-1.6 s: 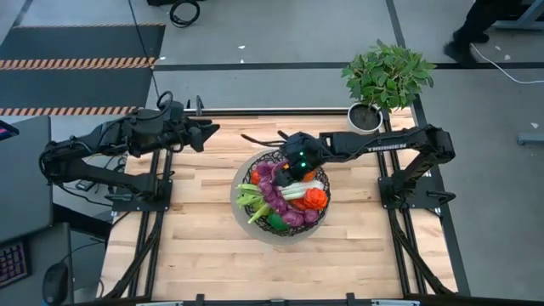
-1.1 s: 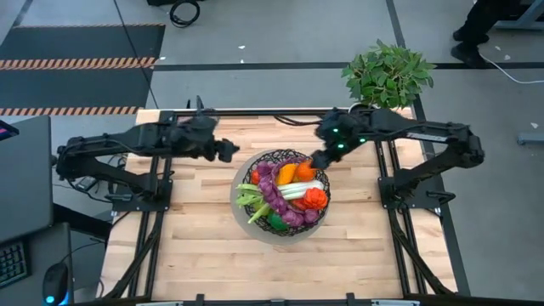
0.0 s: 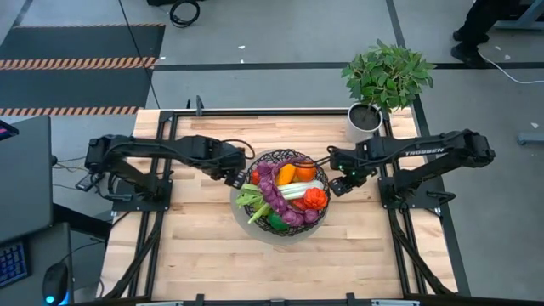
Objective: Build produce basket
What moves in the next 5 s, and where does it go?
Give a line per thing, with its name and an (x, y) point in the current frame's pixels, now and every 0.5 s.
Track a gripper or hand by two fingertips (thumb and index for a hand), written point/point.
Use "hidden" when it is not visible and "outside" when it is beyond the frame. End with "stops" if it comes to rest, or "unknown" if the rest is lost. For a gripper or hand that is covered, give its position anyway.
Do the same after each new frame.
black wire basket of produce: (286, 193) (286, 193) (286, 193) (283, 194) (281, 196) (279, 196) (278, 196) (276, 200) (278, 198) (278, 194) (276, 192)
robot's left gripper: (221, 173)/(232, 179) (223, 179)/(227, 182) (228, 185)/(228, 185) (239, 187)/(240, 187) (236, 189)/(236, 189) (236, 188)/(237, 188) (234, 188)/(234, 189) (232, 193)/(232, 193) (232, 191)/(233, 192) (230, 179)/(232, 181) (223, 185)/(226, 187)
robot's right gripper: (342, 192)/(347, 189) (343, 192)/(344, 191) (336, 188)/(336, 188) (332, 187)/(332, 187) (322, 194)/(322, 194) (321, 190)/(321, 190) (319, 194)/(319, 194) (319, 198)/(319, 198) (320, 194)/(320, 194) (322, 186)/(325, 185) (328, 192)/(330, 191)

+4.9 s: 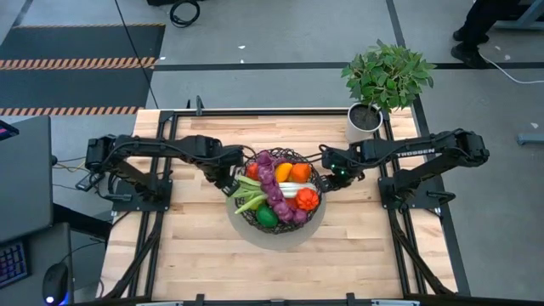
black wire basket of produce: (278, 191) (271, 193) (264, 195) (258, 196) (258, 196) (265, 197) (272, 199) (276, 198) stops
round gray mat: (276, 202) (270, 204) (264, 205) (259, 206) (259, 206) (265, 207) (271, 208) (273, 207) stops
robot's left gripper: (222, 182)/(225, 184) (233, 185)/(236, 188) (242, 189)/(245, 191) (242, 182)/(244, 183) (205, 170)/(211, 175) (214, 174)/(225, 179) (214, 182)/(223, 187) (218, 190)/(226, 194) (226, 186)/(234, 190) (228, 190)/(236, 194) (230, 194)/(237, 198)
robot's right gripper: (328, 190)/(331, 189) (321, 188)/(321, 188) (312, 191)/(312, 191) (311, 193)/(312, 193) (308, 193)/(314, 192) (308, 193)/(314, 192) (309, 196)/(316, 196) (312, 200)/(319, 200) (320, 201)/(327, 200) (319, 196)/(327, 195) (318, 196)/(325, 195)

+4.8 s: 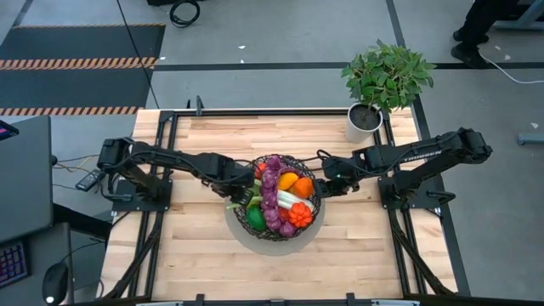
robot's right gripper: (317, 197)/(324, 196) (314, 200)/(321, 198) (316, 200)/(318, 199) (316, 201)/(318, 200) (315, 208)/(318, 208) (312, 213)/(314, 212) (315, 213)/(318, 212) (315, 210)/(318, 209) (315, 209)/(318, 208) (314, 211)/(321, 209) (314, 204)/(321, 202)

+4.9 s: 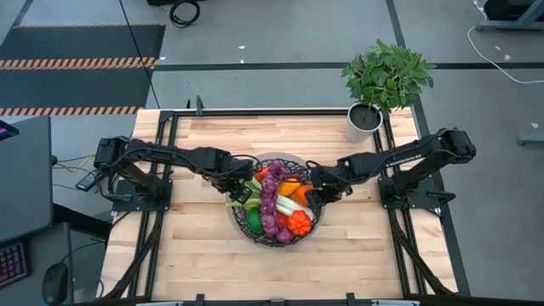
robot's left gripper: (229, 190)/(238, 196) (229, 191)/(238, 196) (228, 189)/(238, 195) (230, 182)/(239, 189) (229, 174)/(232, 180) (242, 175)/(242, 175) (238, 166)/(238, 166) (196, 138)/(196, 138) (187, 146)/(187, 146) (193, 150)/(193, 150) (212, 168)/(212, 168)
robot's right gripper: (314, 206)/(321, 203) (315, 203)/(321, 200) (316, 194)/(323, 192) (319, 190)/(326, 188) (327, 186)/(330, 181) (331, 176)/(331, 175) (337, 151)/(337, 151) (354, 131)/(354, 131) (367, 127)/(367, 127) (354, 142)/(354, 142) (337, 169)/(337, 169)

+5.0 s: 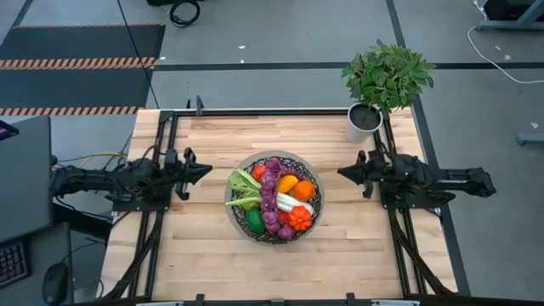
robot's left gripper: (212, 168)/(212, 168) (218, 174)/(218, 175) (218, 176)/(218, 177) stops

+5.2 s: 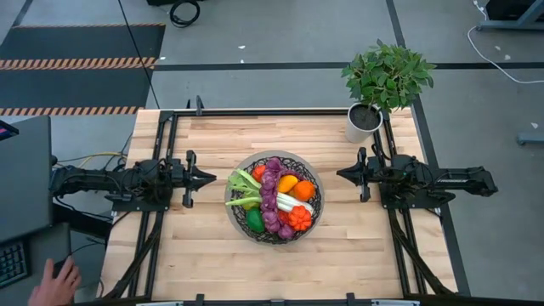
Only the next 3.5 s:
human hand: (37, 288)/(49, 260) (38, 290)/(50, 267) (39, 289)/(51, 271) stops

